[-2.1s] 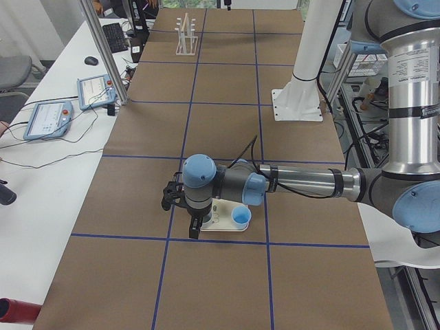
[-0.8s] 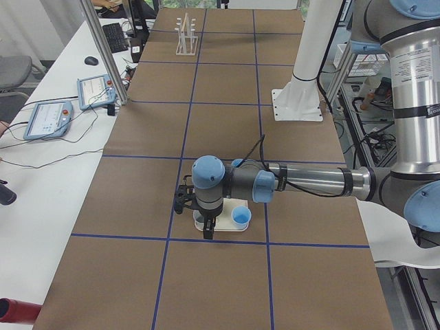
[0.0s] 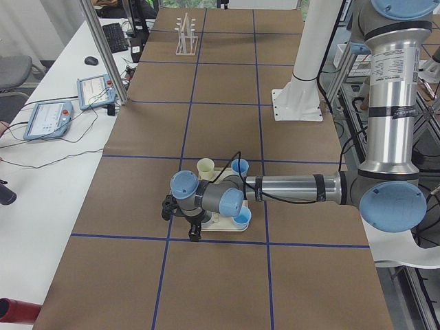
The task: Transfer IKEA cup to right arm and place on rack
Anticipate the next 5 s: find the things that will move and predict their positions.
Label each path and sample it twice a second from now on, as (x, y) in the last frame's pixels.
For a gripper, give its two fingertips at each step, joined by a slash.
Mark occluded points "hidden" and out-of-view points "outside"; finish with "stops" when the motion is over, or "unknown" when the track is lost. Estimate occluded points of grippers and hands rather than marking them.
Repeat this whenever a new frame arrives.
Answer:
grey cup: (203, 218) (203, 218) (203, 218) hidden hidden hidden hidden hidden (209, 49) (209, 47) (211, 43)
robot's left gripper: (199, 237)/(203, 215) (201, 237)/(205, 216) (205, 233)/(207, 222) (203, 220)/(203, 219) (192, 202)/(192, 201) (196, 154)/(195, 154) (203, 100)/(203, 99) (217, 74)/(216, 74) (215, 58)/(214, 58) (211, 54)/(211, 53) (215, 49)/(215, 49)
robot's right gripper: (228, 10)/(225, 5) (228, 10)/(225, 5) (228, 11)/(225, 6) (228, 11)/(225, 6) (227, 11)/(224, 6) (220, 14)/(218, 11) (214, 25)/(213, 25) (212, 35)/(214, 38) (217, 43)/(221, 50) (217, 35)/(225, 48) (215, 30)/(224, 45)

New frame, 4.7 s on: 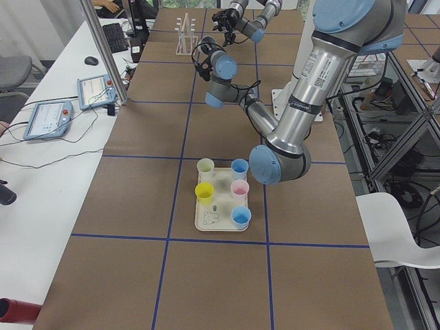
grey cup: (208, 45) (214, 42) (219, 38) (222, 36) (223, 36) (215, 34) (204, 35) (201, 28) (197, 21) (195, 21) (194, 24)
robot's left gripper: (212, 52)/(212, 51) (218, 47)/(217, 46) (224, 44)/(223, 43) (226, 42)/(226, 42) (227, 42)/(226, 40) (225, 52)/(216, 40) (208, 91)/(201, 73) (185, 134)/(183, 115) (175, 161)/(176, 141) (175, 166)/(176, 146) (180, 170)/(181, 150)
robot's right gripper: (216, 31)/(225, 46) (215, 30)/(224, 45) (215, 30)/(224, 45) (215, 30)/(224, 45) (216, 32)/(223, 44) (211, 29)/(217, 41) (199, 27)/(201, 35) (190, 20)/(191, 21) (195, 16)/(196, 13) (195, 19)/(195, 16) (195, 23)/(196, 19)

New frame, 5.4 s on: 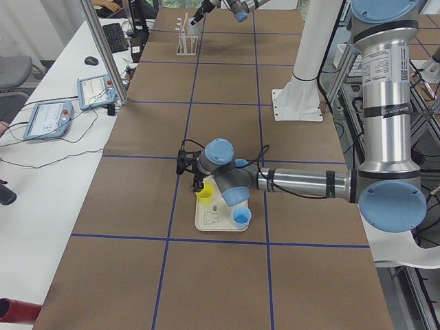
blue cup: (241, 217) (241, 217) (241, 217) (241, 217) (241, 217) hidden hidden hidden hidden (214, 53) (219, 48)
robot's left gripper: (197, 191)/(199, 170) (225, 219)/(225, 197) (244, 236)/(242, 213) (246, 235)/(244, 215) (244, 229)/(244, 222) (245, 214)/(245, 213) (225, 195)/(225, 195) (197, 146)/(197, 146) (194, 94)/(194, 94) (216, 62)/(216, 62) (233, 48)/(233, 47)
robot's right gripper: (193, 25)/(194, 21) (193, 26)/(194, 22) (194, 25)/(194, 20) (195, 23)/(195, 19) (199, 22)/(199, 20) (201, 25)/(202, 24) (210, 32)/(211, 37) (220, 37)/(221, 45) (226, 32)/(229, 44) (227, 27)/(231, 41) (230, 22)/(235, 39)

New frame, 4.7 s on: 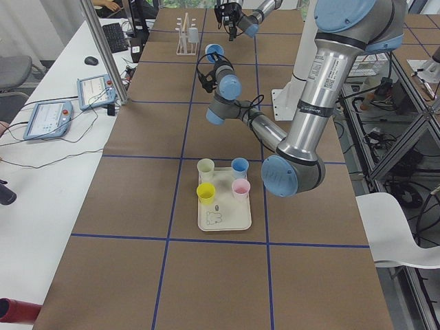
blue cup: (214, 53) (224, 43) (234, 34) (232, 33) (229, 33) (218, 34) (207, 26) (196, 19) (191, 16) (193, 18) (194, 20)
robot's left gripper: (225, 54)/(225, 53) (237, 43)/(237, 42) (240, 40)/(240, 39) (241, 39)/(241, 38) (242, 42)/(237, 36) (224, 64)/(216, 49) (204, 97)/(199, 78) (188, 121)/(186, 101) (183, 135)/(183, 116) stops
robot's right gripper: (229, 24)/(233, 39) (232, 23)/(237, 39) (233, 24)/(238, 41) (234, 27)/(238, 41) (233, 27)/(237, 40) (218, 27)/(220, 38) (204, 29)/(205, 34) (194, 18)/(194, 17) (195, 16)/(196, 13) (197, 18)/(197, 15) (194, 20)/(195, 17)

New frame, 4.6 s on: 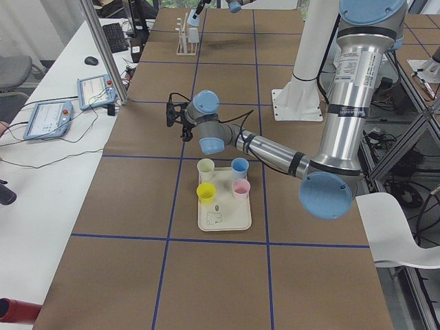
blue cup: (194, 18) (193, 20) (193, 22) (193, 25) (193, 27) stops
robot's left gripper: (183, 136)/(183, 117) (183, 136)/(183, 116) (183, 136)/(183, 116) (183, 136)/(183, 117) (179, 146)/(181, 126) (195, 183)/(196, 164) (222, 203)/(221, 182) (238, 203)/(237, 184) (244, 203)/(243, 190) (246, 189)/(246, 189) (233, 174)/(233, 173)
robot's right gripper: (196, 19)/(197, 16) (194, 20)/(195, 17) (195, 21)/(196, 18) (194, 24)/(195, 21) (195, 24)/(196, 20) (199, 24)/(200, 22) (202, 24)/(203, 23) (203, 24)/(204, 24) (204, 24)/(205, 24) (203, 24)/(204, 24) (201, 22)/(202, 23)

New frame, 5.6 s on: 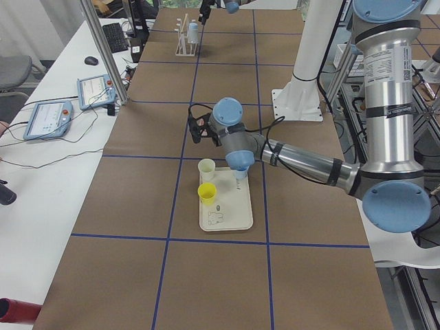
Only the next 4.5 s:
pink cup: hidden hidden (208, 71) (214, 59) (221, 48) (225, 39) (226, 31) stops
robot's left gripper: (209, 125)/(209, 124) (208, 88)/(208, 87) (219, 73)/(219, 73) (226, 64)/(226, 64) (229, 53)/(229, 52) (231, 44)/(230, 43) (232, 37)/(232, 37) stops
robot's right gripper: (202, 23)/(206, 26) (205, 20)/(210, 27) (204, 15)/(211, 25) (208, 15)/(214, 28) (212, 16)/(218, 31) (216, 17)/(220, 34) (220, 17)/(224, 35) (224, 18)/(228, 36) stops

